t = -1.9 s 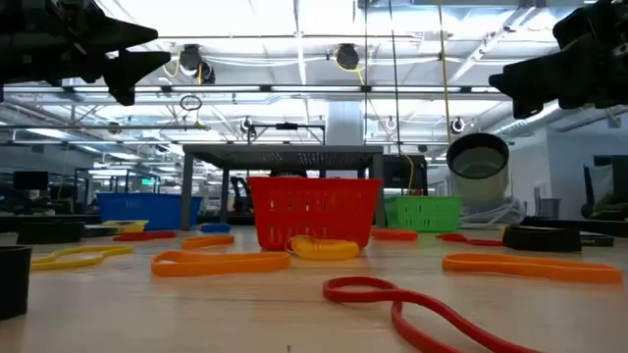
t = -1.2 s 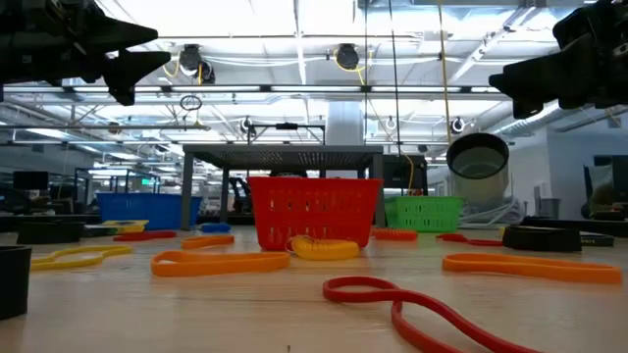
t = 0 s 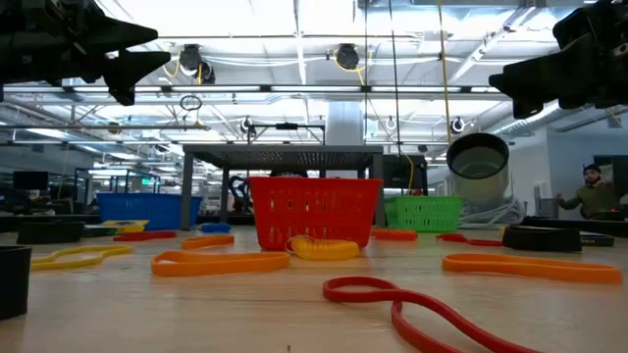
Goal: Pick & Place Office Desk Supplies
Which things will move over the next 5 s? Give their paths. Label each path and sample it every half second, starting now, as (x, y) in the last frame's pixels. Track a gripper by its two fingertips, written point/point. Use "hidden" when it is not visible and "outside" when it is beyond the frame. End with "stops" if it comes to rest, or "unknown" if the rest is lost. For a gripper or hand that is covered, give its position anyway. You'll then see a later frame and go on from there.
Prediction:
robot's left gripper: (171, 56)/(157, 34) (171, 56)/(157, 34) (171, 56)/(157, 34) (171, 56)/(157, 34) (171, 56)/(157, 34) (171, 56)/(157, 34) (170, 43)/(158, 21) (171, 46)/(161, 25) (172, 47)/(162, 28) (170, 45)/(168, 29) (168, 13)/outside
robot's right gripper: (505, 85)/(493, 93) (505, 85)/(493, 93) (505, 85)/(493, 93) (505, 85)/(493, 93) (505, 85)/(493, 93) (505, 85)/(493, 93) (501, 83)/(490, 82) (512, 26)/(498, 41) (514, 8)/(501, 19) (496, 30)/(487, 39) (454, 48)/(450, 55)

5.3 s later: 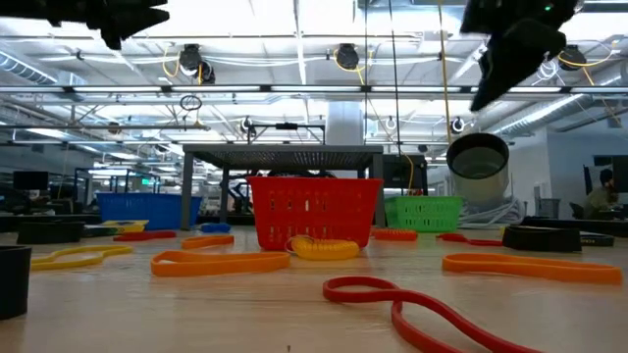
yellow cardboard package: (568, 238) (568, 238) (568, 238) (568, 238) (560, 236) (551, 235) (546, 237) (534, 224) (520, 207) (488, 175) (444, 134)
red rubber band: (470, 239) (470, 239) (470, 239) (470, 239) (470, 239) (470, 239) (470, 239) (469, 239) (468, 239) (456, 238) (436, 237)
robot's left gripper: (172, 14)/outside (183, 24)/(182, 12) stops
robot's right gripper: (485, 120)/(482, 120) (521, 171)/(518, 171) (544, 221)/(540, 219) (529, 216)/(527, 211) (539, 232)/(537, 226) (529, 238)/(527, 234) (522, 238)/(520, 236) (531, 239)/(531, 239) (528, 194)/(528, 194) (477, 119)/(477, 119) (447, 89)/(447, 89)

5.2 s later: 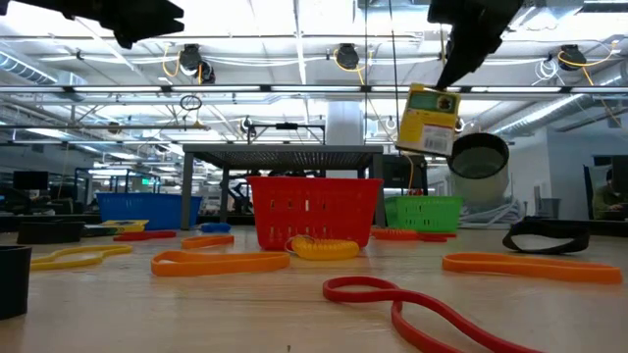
yellow cardboard package: (429, 120) (430, 136) (430, 164) (420, 169) (422, 202) (424, 215) stops
robot's left gripper: (188, 30)/(188, 16) (194, 34)/(194, 20) (193, 24)/(196, 13) (193, 14)/(196, 4) (193, 17)/(196, 7) (193, 19)/(196, 9) (196, 17)/(197, 6) (224, 32)/(219, 15) (231, 9)/outside (232, 1)/outside (232, 2)/outside
robot's right gripper: (440, 90)/(440, 90) (439, 109)/(439, 109) (431, 142)/(431, 142) (420, 138)/(420, 138) (416, 137)/(416, 134) (404, 128)/(402, 125) (409, 83)/(406, 75) (448, 66)/(444, 69) (532, 159)/(521, 171) (552, 186)/(544, 198) (561, 237)/(552, 237)

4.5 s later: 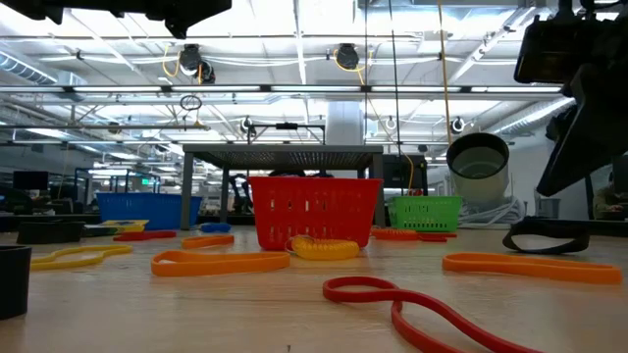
wide black rubber band: (546, 236) (546, 236) (536, 231) (526, 226) (487, 175) (429, 94) (378, 40) (344, 25) (338, 8) (337, 11) (335, 14)
robot's left gripper: (232, 1)/outside (232, 2)/outside (232, 2)/outside (232, 3)/outside (231, 4)/outside (231, 5)/outside (243, 7)/outside (281, 10)/outside (297, 1)/outside (302, 2)/outside (315, 6)/outside
robot's right gripper: (552, 186)/(544, 198) (561, 240)/(552, 239) (540, 250)/(538, 248) (533, 247)/(533, 247) (512, 217)/(512, 217) (427, 113)/(426, 113) (354, 36)/(354, 36) (330, 40)/(330, 40) (326, 18)/(326, 18) (325, 31)/(325, 31) (325, 31)/(325, 31)

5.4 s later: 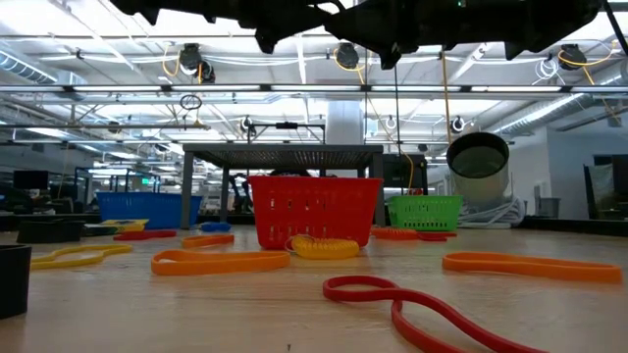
wide black rubber band: (334, 17) (334, 17) (334, 17) (334, 17) (334, 17) (320, 15) (306, 13) (262, 21) (182, 45) (159, 79) (171, 106)
robot's left gripper: (332, 16)/outside (337, 20)/outside (334, 22)/(336, 4) (334, 11)/outside (334, 10)/outside outside (331, 1)/(331, 0) (259, 1)/(259, 1) (179, 42)/(180, 42) (164, 81)/(165, 81) (178, 105)/(178, 105)
robot's right gripper: (325, 30)/(325, 30) (325, 31)/(325, 31) (325, 31)/(325, 31) (325, 31)/(325, 31) (325, 31)/(325, 31) (325, 30)/(325, 30) (325, 28)/(325, 39) (325, 32)/(326, 46) stops

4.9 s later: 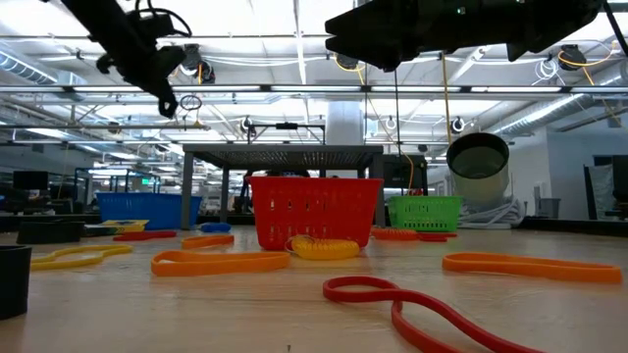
wide black rubber band: (167, 103) (169, 132) (168, 151) hidden hidden hidden hidden hidden hidden hidden hidden
robot's left gripper: (176, 101)/(177, 101) (174, 132)/(175, 132) (172, 158)/(179, 159) (170, 163)/(181, 163) (176, 129)/(179, 118) (195, 101)/(192, 83) (219, 120)/(211, 105) (171, 130)/(140, 97) (39, 78)/outside outside outside
robot's right gripper: (325, 33)/(326, 49) (325, 37)/(327, 52) (325, 40)/(327, 55) (325, 40)/(327, 56) (325, 39)/(327, 56) (337, 62)/(337, 77) (378, 91)/(363, 101) (402, 59)/(377, 80) (416, 6)/(390, 37) (413, 27)/(392, 57) (413, 29)/(392, 60)

